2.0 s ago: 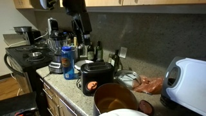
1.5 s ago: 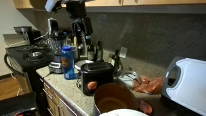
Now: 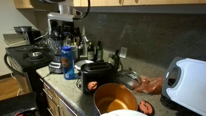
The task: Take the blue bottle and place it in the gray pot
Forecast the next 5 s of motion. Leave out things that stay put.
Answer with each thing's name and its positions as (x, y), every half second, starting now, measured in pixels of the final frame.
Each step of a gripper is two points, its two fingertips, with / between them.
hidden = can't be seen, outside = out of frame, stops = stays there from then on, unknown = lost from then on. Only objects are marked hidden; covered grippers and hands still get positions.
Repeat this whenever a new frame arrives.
gripper: (76, 42)/(64, 40) (69, 45)/(58, 43) (69, 47)/(58, 45) (71, 46)/(60, 45) (76, 46)/(65, 45) (77, 48)/(67, 46) (77, 49)/(67, 47) (78, 47)/(68, 45) (78, 47)/(67, 45) (77, 47)/(66, 45) (76, 46)/(64, 45)

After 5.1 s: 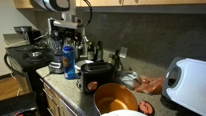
gripper: (75, 46)/(64, 45) (73, 43)/(61, 42) (72, 43)/(60, 43) (72, 46)/(60, 45) (74, 47)/(63, 47) (75, 48)/(64, 48) (75, 48)/(63, 48) (75, 48)/(63, 48) (74, 48)/(63, 48) stops

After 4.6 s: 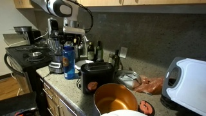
blue water bottle: (69, 63) (69, 63) (75, 59) (83, 50) (92, 43) (102, 38) (110, 40) (118, 50) (125, 59) (121, 71) (116, 84)
gripper: (73, 49)/(64, 49) (74, 49)/(65, 49) (80, 46)/(70, 46) (87, 36)/(77, 36) (94, 24)/(84, 24) (104, 16)/(93, 17) (118, 17)/(107, 18) (129, 22)/(116, 23) (134, 34)/(120, 34) (132, 48)/(118, 46) (125, 63)/(113, 59)

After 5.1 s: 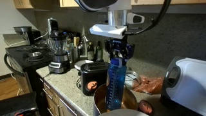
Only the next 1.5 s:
blue water bottle: (116, 85) (112, 91) (112, 93) (112, 93)
gripper: (124, 65)/(113, 60) (120, 73)/(109, 67) (122, 67)/(108, 61) (118, 52)/(103, 49)

